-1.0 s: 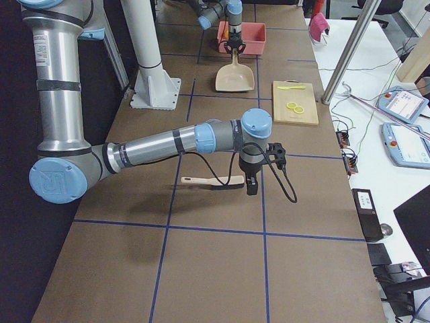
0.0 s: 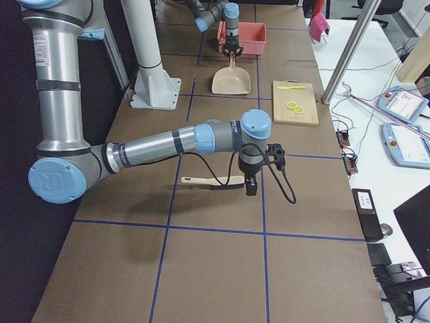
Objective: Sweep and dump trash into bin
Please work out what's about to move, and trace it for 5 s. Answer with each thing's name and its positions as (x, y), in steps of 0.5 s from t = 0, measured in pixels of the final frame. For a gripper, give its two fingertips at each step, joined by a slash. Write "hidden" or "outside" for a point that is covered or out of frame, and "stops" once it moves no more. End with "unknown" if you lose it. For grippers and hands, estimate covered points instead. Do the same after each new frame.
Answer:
robot's left gripper: (235, 63)/(230, 63) (237, 62)/(227, 63) (240, 51)/(227, 51) (243, 41)/(230, 43) (251, 29)/(240, 36) (252, 5)/(245, 14) outside/(241, 6) outside/(243, 1) stops
robot's right gripper: (245, 172)/(249, 193) (245, 172)/(249, 194) (245, 172)/(249, 193) (246, 170)/(251, 191) (247, 169)/(251, 190) (246, 170)/(250, 191) (247, 172)/(251, 194) (241, 185)/(245, 208) (237, 203)/(240, 227) (239, 213)/(241, 238) (245, 208)/(245, 233)

